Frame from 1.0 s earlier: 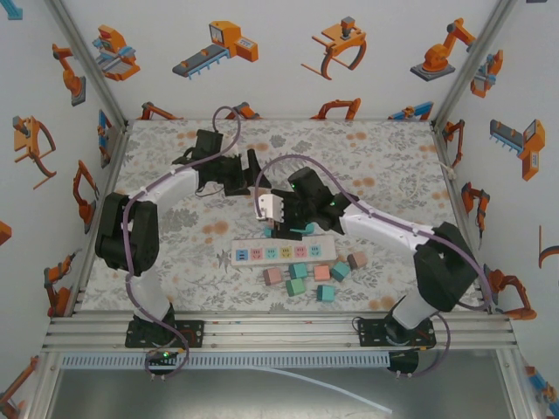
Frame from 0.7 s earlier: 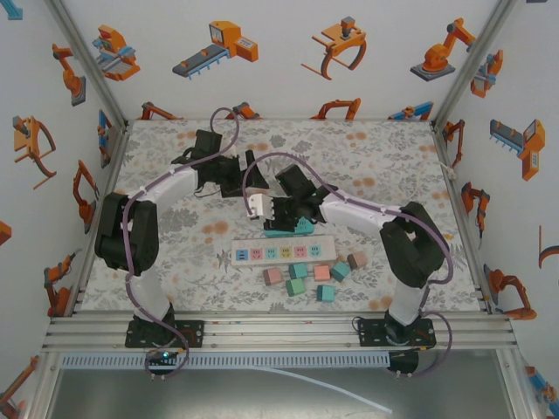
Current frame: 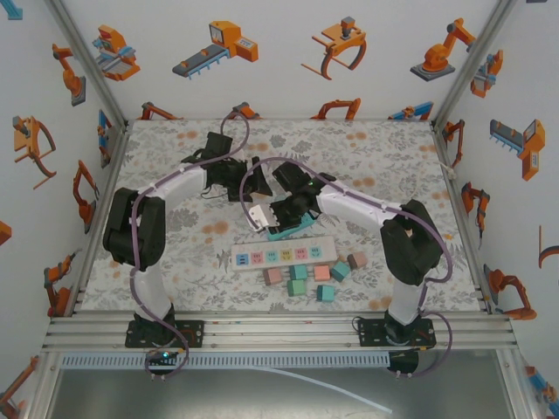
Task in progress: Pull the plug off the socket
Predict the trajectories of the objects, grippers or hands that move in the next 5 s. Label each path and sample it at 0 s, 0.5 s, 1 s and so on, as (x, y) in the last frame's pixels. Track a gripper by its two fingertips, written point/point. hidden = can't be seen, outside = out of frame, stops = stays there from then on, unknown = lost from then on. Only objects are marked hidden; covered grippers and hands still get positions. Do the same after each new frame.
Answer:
pink cube plug: hidden hidden hidden hidden hidden hidden (266, 218) (273, 239) (269, 288) (266, 296) (268, 297)
robot's left gripper: (254, 188)/(270, 182) (265, 201)/(277, 197) (270, 201)/(279, 199) (271, 198)/(279, 198) (273, 196)/(280, 196) (272, 194)/(280, 195) (257, 179)/(265, 180) (252, 182)/(260, 193) (241, 262)/(237, 296) (242, 264)/(237, 302) (243, 264)/(237, 302)
robot's right gripper: (268, 232)/(264, 224) (267, 235)/(262, 227) (266, 232)/(262, 224) (265, 229)/(261, 221) (263, 225)/(260, 217) (256, 214)/(253, 204) (250, 215)/(254, 206) (281, 221)/(288, 221) (266, 273)/(274, 274) (261, 280)/(269, 281) (264, 281)/(276, 283)

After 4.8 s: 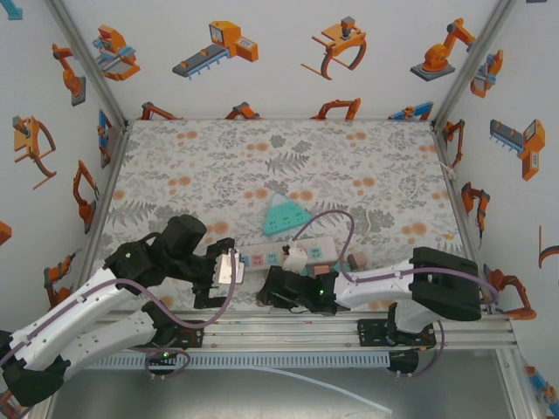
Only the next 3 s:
robot's left gripper: (243, 264)/(237, 302) (243, 264)/(237, 302) (240, 244)/(246, 281) (197, 214)/(225, 230) (153, 225)/(186, 225) (149, 201)/(179, 197) (156, 200)/(185, 196)
robot's right gripper: (263, 280)/(273, 283) (269, 279)/(285, 283) (299, 241)/(317, 245) (377, 187)/(410, 198) (386, 204)/(416, 210) (383, 195)/(412, 201) (383, 194)/(412, 200)

